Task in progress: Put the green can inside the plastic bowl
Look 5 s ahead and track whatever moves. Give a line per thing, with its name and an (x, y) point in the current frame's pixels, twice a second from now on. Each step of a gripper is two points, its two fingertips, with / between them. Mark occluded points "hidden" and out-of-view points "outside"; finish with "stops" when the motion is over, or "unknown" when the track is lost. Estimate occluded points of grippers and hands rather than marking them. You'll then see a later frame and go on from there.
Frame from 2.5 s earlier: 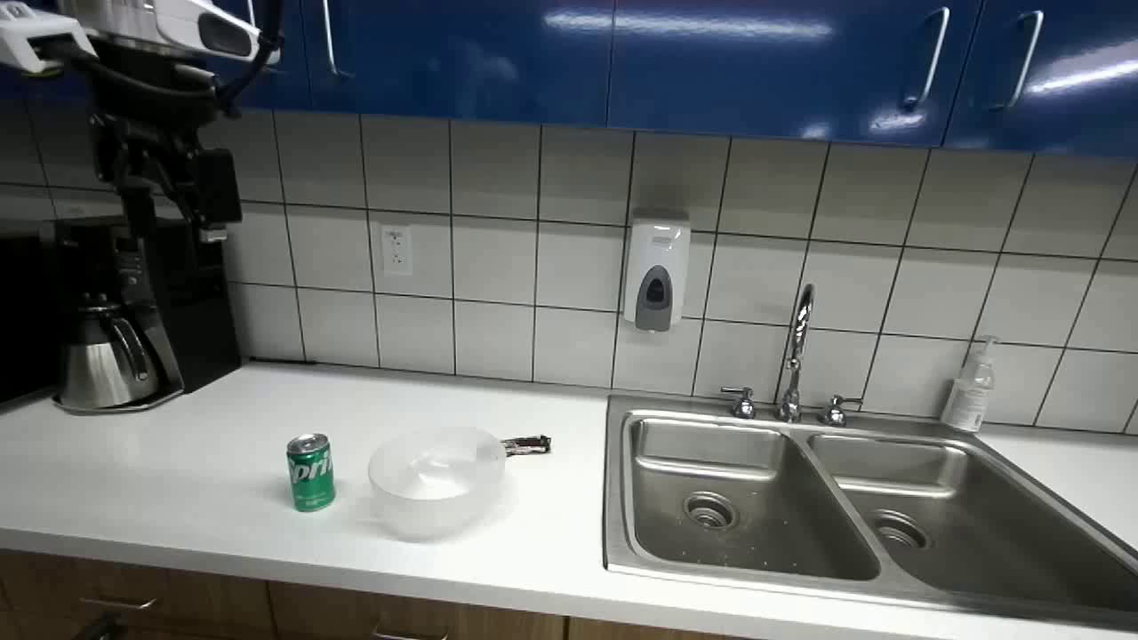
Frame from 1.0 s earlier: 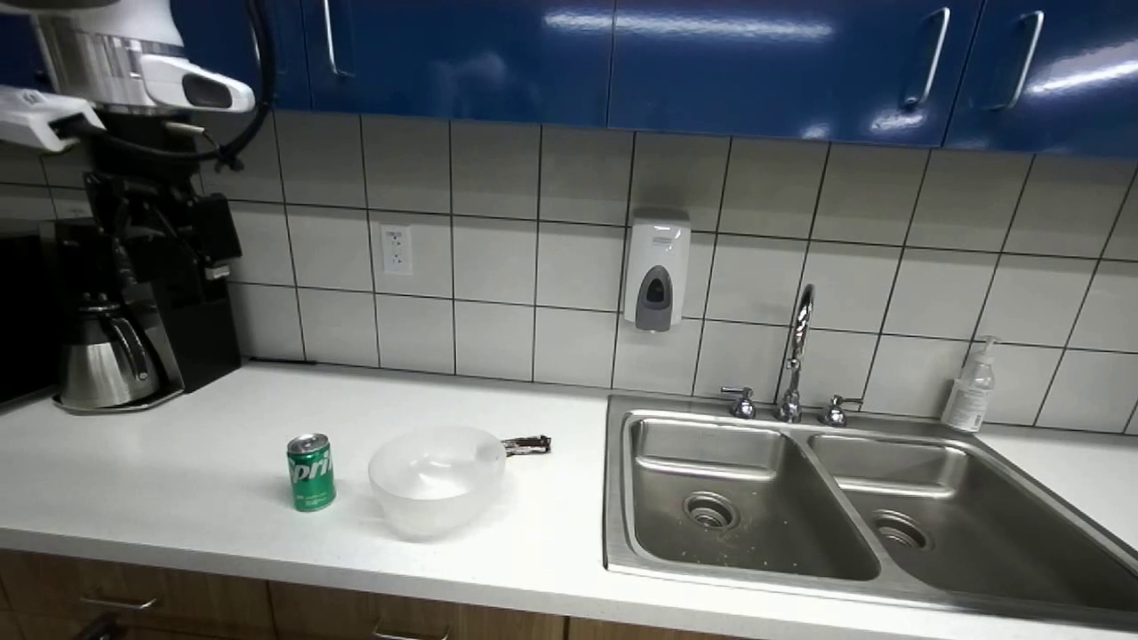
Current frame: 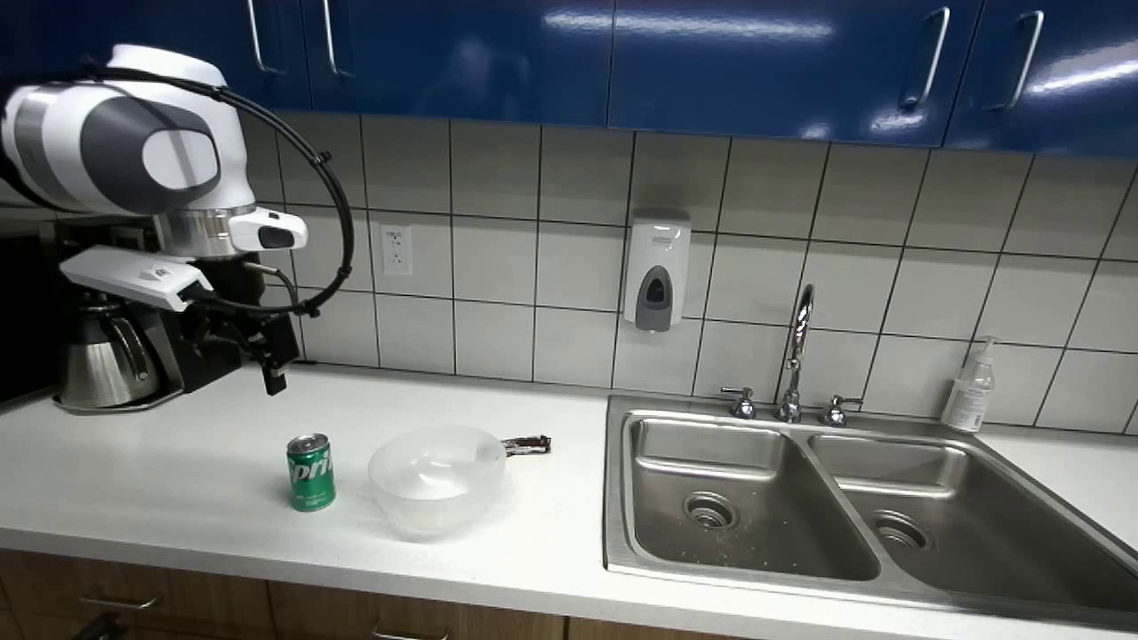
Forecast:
green soda can: (311, 473) (311, 473) (311, 473) (311, 473) (311, 473) (311, 473) (311, 471) (308, 456) (306, 440) (307, 411) (328, 379)
gripper: (277, 389)/(218, 375) (298, 409)/(240, 398) (301, 417)/(245, 407) (329, 432)/(276, 422) (336, 446)/(285, 437) (338, 456)/(288, 447) (336, 467)/(286, 458) (326, 477)/(288, 470) (321, 472)/(287, 466) (324, 415)/(288, 411) (345, 379)/(310, 376)

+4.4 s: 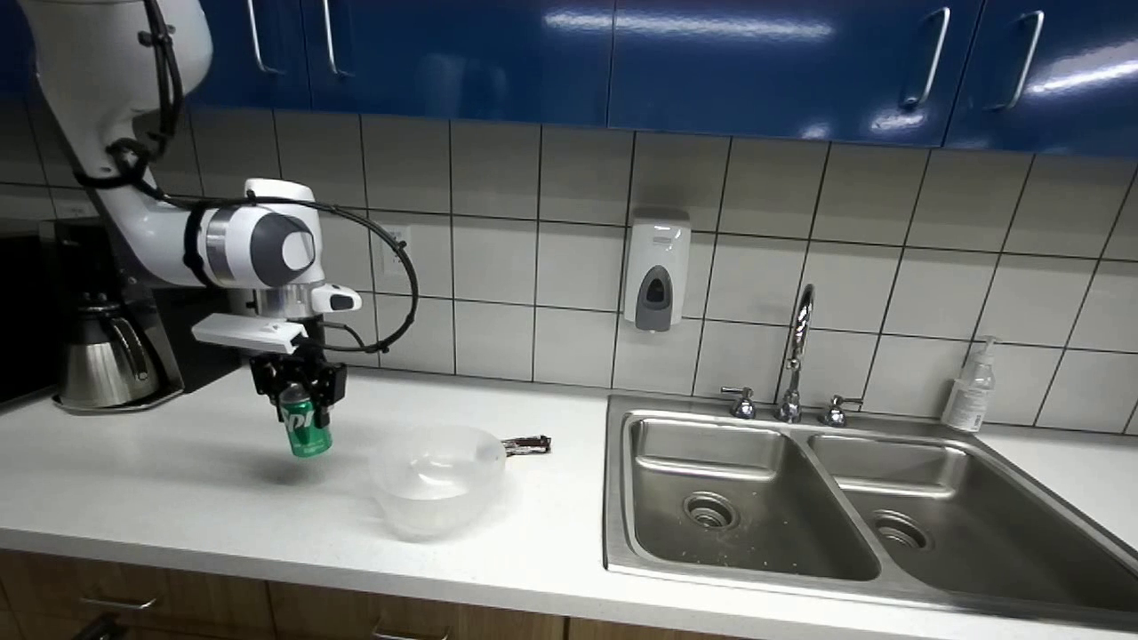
green soda can: (304, 420) (321, 379) (357, 379) (384, 397) (403, 414) (418, 430) (433, 446) (436, 460) (432, 468) stops
gripper: (322, 427)/(287, 422) (338, 382)/(303, 379) (373, 382)/(340, 379) (400, 402)/(369, 397) (416, 416)/(388, 408) (436, 439)/(410, 428) (445, 455)/(423, 440) (444, 468)/(425, 450) (436, 482)/(420, 463) (439, 486)/(421, 461) (446, 470)/(422, 441)

